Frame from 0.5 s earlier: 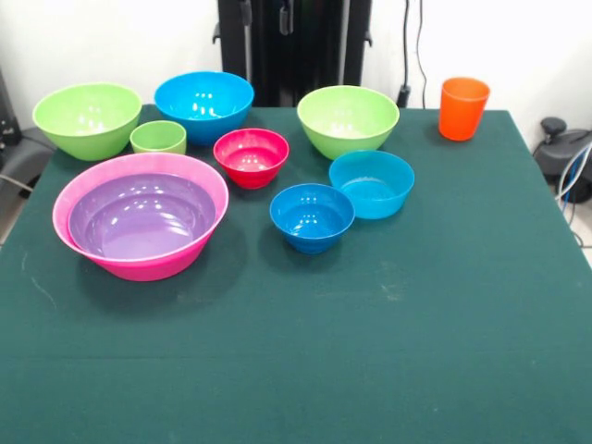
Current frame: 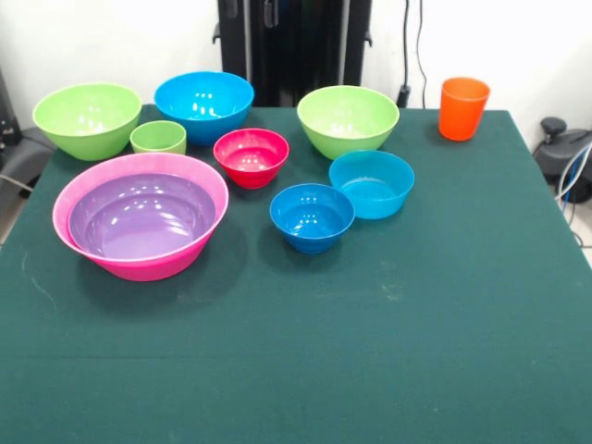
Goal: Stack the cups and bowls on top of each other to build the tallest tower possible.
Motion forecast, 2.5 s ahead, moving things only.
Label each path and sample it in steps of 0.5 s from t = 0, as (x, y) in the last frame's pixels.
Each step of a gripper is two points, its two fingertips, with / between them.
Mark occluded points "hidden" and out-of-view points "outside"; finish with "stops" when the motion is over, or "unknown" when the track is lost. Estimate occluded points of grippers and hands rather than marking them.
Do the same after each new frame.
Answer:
gripper: (270, 25)/(240, 18) (266, 25)/(237, 18) (269, 22)/(239, 14) outside outside outside

